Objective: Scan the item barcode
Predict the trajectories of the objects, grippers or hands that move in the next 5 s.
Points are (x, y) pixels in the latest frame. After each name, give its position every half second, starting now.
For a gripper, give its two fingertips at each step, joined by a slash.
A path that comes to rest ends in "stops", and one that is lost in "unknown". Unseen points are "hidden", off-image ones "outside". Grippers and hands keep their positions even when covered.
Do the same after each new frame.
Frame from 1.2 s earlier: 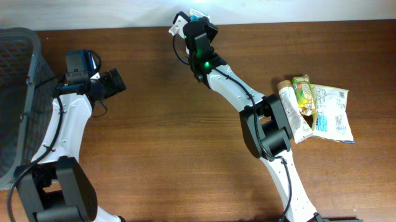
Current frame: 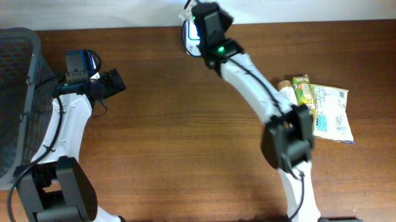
left gripper: (115, 70)/(124, 88) (115, 70)/(124, 88) (115, 70)/(124, 88) (115, 70)/(124, 88) (115, 70)/(124, 88) (115, 70)/(124, 88) (115, 70)/(124, 88) (115, 70)/(124, 88) (115, 70)/(124, 88) (110, 73)/(120, 92) (99, 95)/(119, 110)
right gripper: (199, 4)/(217, 7) outside (313, 91)/(321, 93) (310, 59)/(318, 78) (313, 48)/(323, 90) (314, 62)/(346, 79) (298, 95)/(342, 93) (273, 134)/(311, 126) (271, 136)/(306, 130) stops

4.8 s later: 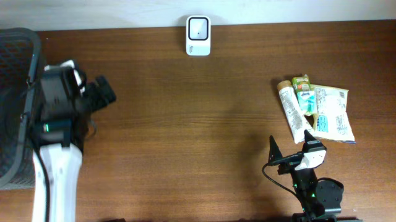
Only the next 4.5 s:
left gripper: (101, 77)/(114, 99) (96, 122)/(127, 128) (92, 140)/(131, 139) stops

